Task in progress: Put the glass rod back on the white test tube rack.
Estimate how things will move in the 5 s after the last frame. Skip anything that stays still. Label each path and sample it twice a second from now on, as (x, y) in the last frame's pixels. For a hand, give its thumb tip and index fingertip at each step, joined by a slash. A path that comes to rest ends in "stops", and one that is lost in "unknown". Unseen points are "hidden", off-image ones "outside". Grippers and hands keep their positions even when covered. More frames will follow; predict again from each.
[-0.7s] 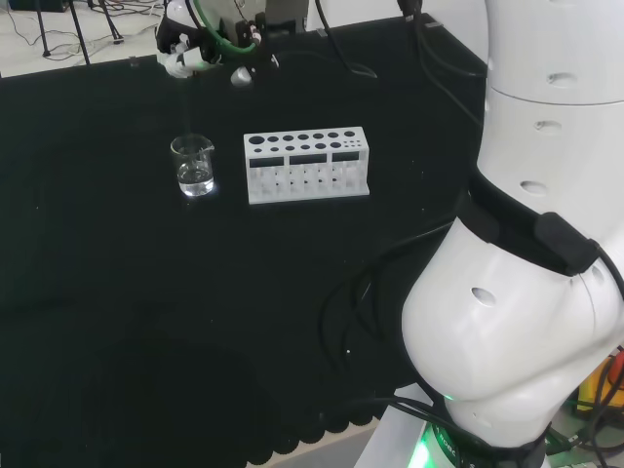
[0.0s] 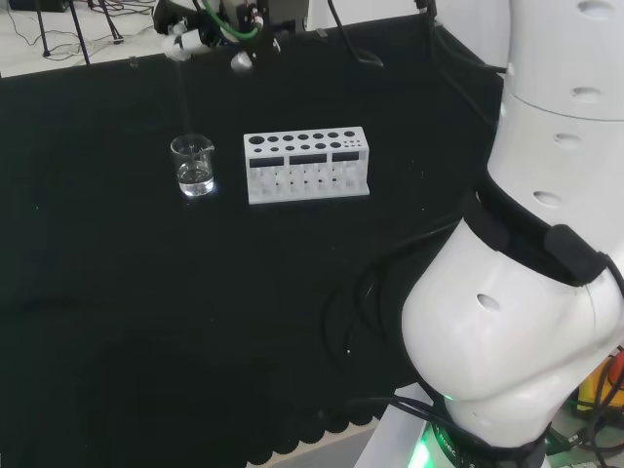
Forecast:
clear glass rod: (183, 94) (213, 80) (242, 66) (272, 53) (281, 63) (284, 70) (288, 77) (290, 73) (286, 71) (286, 83) (286, 96)
five-fingered robot hand: (176, 54)/(171, 42) (208, 40)/(201, 30) (239, 27)/(231, 17) (270, 14)/(261, 5) (280, 23)/(270, 13) (283, 32)/(274, 21) (287, 37)/(277, 27) (289, 35)/(280, 24) (285, 34)/(275, 23) (285, 45)/(275, 35) (285, 58)/(276, 48)

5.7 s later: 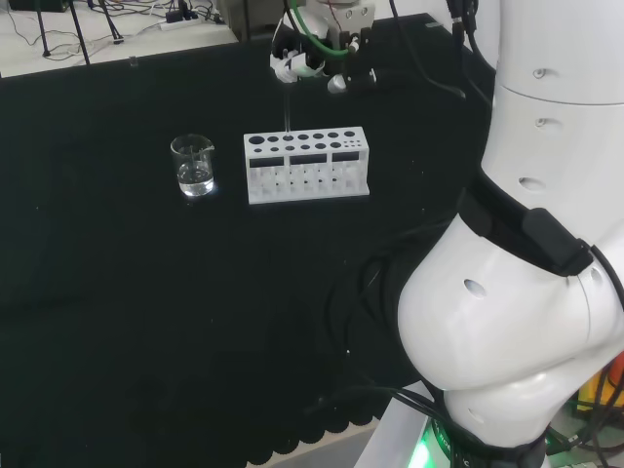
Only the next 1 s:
five-fingered robot hand: (287, 76)/(278, 65) (287, 84)/(278, 73) (294, 91)/(272, 62)

